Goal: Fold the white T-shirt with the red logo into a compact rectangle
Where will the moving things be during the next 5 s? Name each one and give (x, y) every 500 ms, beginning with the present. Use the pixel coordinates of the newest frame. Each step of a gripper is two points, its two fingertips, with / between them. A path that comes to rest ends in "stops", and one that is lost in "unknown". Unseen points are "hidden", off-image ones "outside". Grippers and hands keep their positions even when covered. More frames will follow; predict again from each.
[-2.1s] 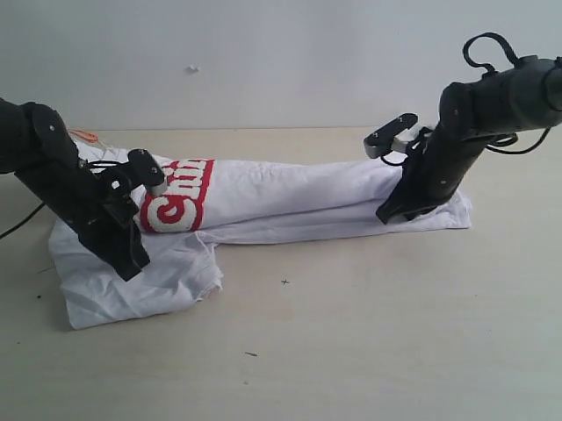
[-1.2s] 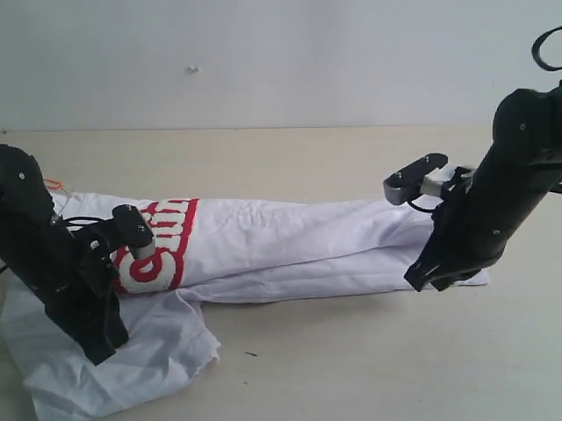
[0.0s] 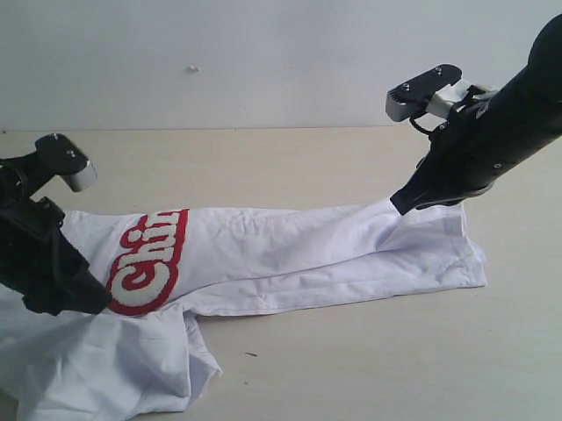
white T-shirt with red logo: (197, 286) (197, 286) (197, 286) (197, 286) (197, 286) (197, 286) (198, 288) (199, 290) (209, 294) (223, 287) (220, 289)
robot's left gripper: (83, 275)/(106, 311) (92, 253)/(111, 293) (118, 316)/(119, 316) (97, 350)/(98, 350) (104, 373)/(108, 414) (104, 400)/outside (105, 415)/outside outside (94, 404)/(94, 409) (78, 252)/(79, 255) (100, 246)/(120, 302)
robot's right gripper: (413, 205)/(413, 205) (327, 193)/(327, 193) (322, 196)/(322, 196) (331, 198)/(331, 198) (331, 198)/(332, 198) (332, 193)/(332, 193) (332, 193)/(332, 193) (332, 193)/(332, 193) (332, 197)/(332, 197) (333, 191)/(333, 191) (334, 188)/(334, 188)

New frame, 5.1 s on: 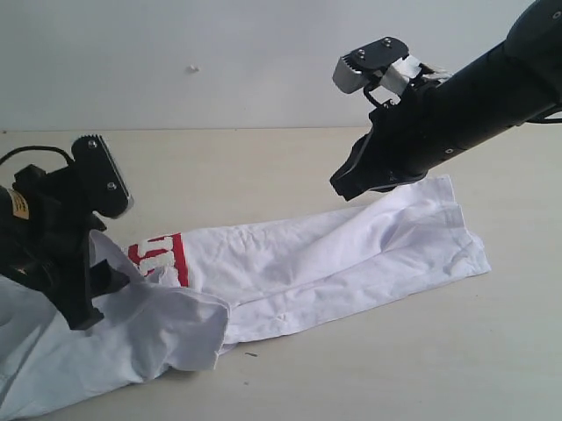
robot's left gripper: (102, 235)/(123, 289) (75, 216)/(106, 262) (59, 141)/(108, 194) (134, 327)/(141, 369) (129, 327)/(129, 328) (102, 309)/(103, 310) (92, 272)/(93, 273) (91, 168)/(92, 169) (104, 182)/(105, 183) (138, 265)/(139, 265) (104, 372)/(104, 373)
robot's right gripper: (334, 188)/(334, 188) (335, 186)/(335, 186) (335, 186)/(335, 186) (334, 190)/(335, 190) (340, 191)/(341, 191) (393, 206)/(393, 205) (431, 267)/(431, 267) (407, 179)/(408, 179) (446, 276)/(446, 276) (404, 214)/(404, 213) (401, 248)/(401, 247)

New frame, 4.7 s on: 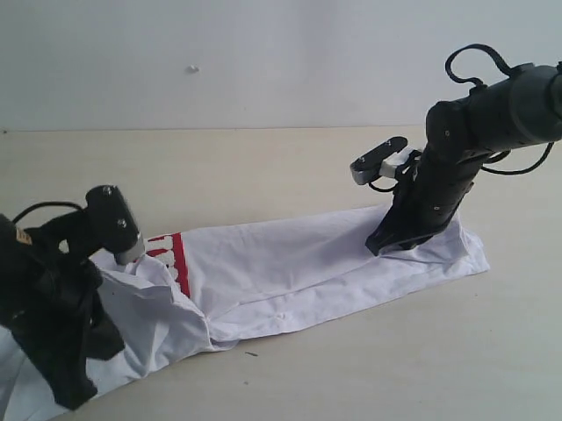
white T-shirt with red logo: (220, 289) (222, 288) (230, 275) (238, 261) (241, 255) (244, 249) stops
robot's left gripper: (122, 337)/(122, 338) (75, 357)/(75, 358) (81, 286)/(82, 286) (83, 259)/(87, 264) (157, 247)/(164, 261) (176, 223)/(177, 224) (175, 218)/(188, 240) (168, 192)/(181, 215) (179, 260)/(179, 260) (180, 183)/(185, 189) (1, 170)/(39, 163)
robot's right gripper: (402, 249)/(402, 249) (408, 251)/(408, 250) (425, 276)/(425, 275) (430, 241)/(430, 241) (414, 216)/(415, 216) (421, 236)/(422, 236) (430, 276)/(430, 276) (430, 266)/(431, 265) (428, 262)/(428, 262) (429, 243)/(429, 243) (420, 232)/(421, 232)

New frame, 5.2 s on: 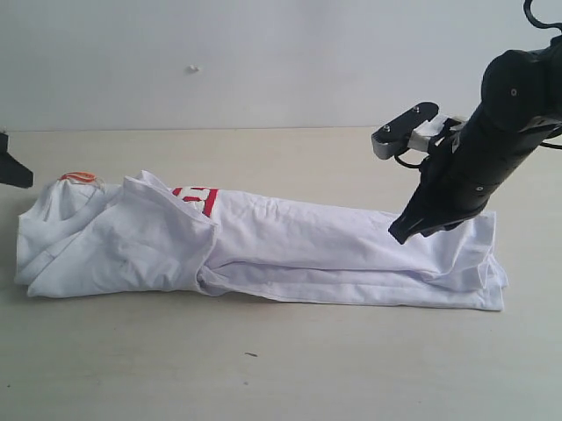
white T-shirt with red logo: (244, 247) (244, 247) (244, 247) (245, 247) (228, 229) (249, 221) (313, 220) (379, 233) (390, 245) (391, 248) (398, 254)
robot's left gripper: (2, 192)/(35, 180) (32, 215)/(55, 198) (40, 227)/(62, 211) (78, 233)/(83, 230) (64, 186)/(67, 184) (129, 130)/(134, 128) (273, 80)/(278, 79) (406, 142)/(412, 144) (470, 197)/(515, 246) (395, 137)/(396, 138) (374, 264)/(374, 264)
robot's right gripper: (420, 232)/(420, 232) (419, 231)/(420, 231) (420, 233)/(421, 233) (420, 233)/(420, 232) (419, 231)/(419, 230) (408, 240)/(408, 240) (429, 163)/(429, 162) (496, 39)/(497, 39) (508, 28)/(509, 28) stops

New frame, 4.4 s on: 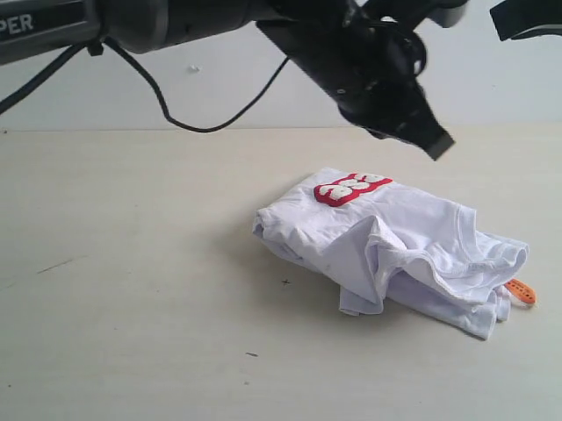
white T-shirt with red logo: (390, 247) (397, 253) (405, 259) (408, 264) (408, 268) (405, 270) (402, 270) (402, 270) (401, 270) (374, 255) (336, 240)
robot's left gripper: (418, 133)/(421, 136) (365, 257)/(366, 258) (385, 332)/(385, 333) (423, 225)/(423, 226) (400, 313)/(400, 313) (416, 179)/(416, 180) (326, 237)/(326, 238) (307, 213)/(307, 213) (252, 170)/(252, 171) (273, 236)/(273, 236) (191, 182)/(192, 182)
robot's right gripper: (510, 27)/(510, 27) (509, 29)/(509, 28) (507, 29)/(508, 29) (507, 29)/(508, 29) (507, 31)/(507, 31) (508, 35)/(508, 35) (458, 140)/(458, 140) (417, 226)/(417, 226) (495, 280)/(495, 280) (450, 261)/(450, 261) (372, 231)/(372, 231)

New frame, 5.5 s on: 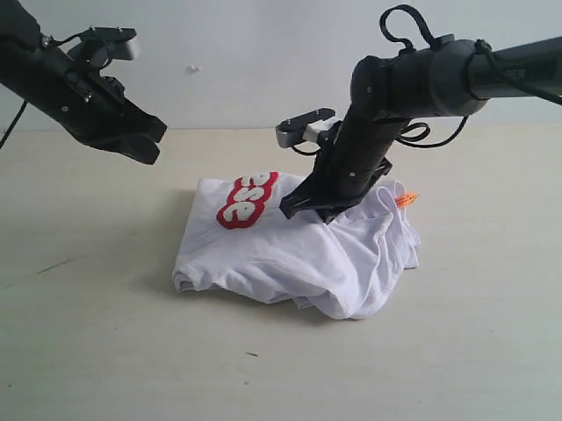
white T-shirt with red logo: (299, 243) (299, 243) (299, 243) (293, 232) (286, 227) stops
robot's left gripper: (155, 157)/(155, 157) (201, 166)/(202, 166) (212, 177)/(212, 177) (209, 172)/(209, 172) (196, 164)/(197, 164) (143, 107)/(144, 107) outside outside outside stops
robot's right gripper: (317, 224)/(317, 223) (359, 182)/(359, 182) (316, 246)/(317, 246) (309, 234)/(310, 234) (300, 220)/(300, 220) (328, 121)/(328, 121) outside outside outside stops

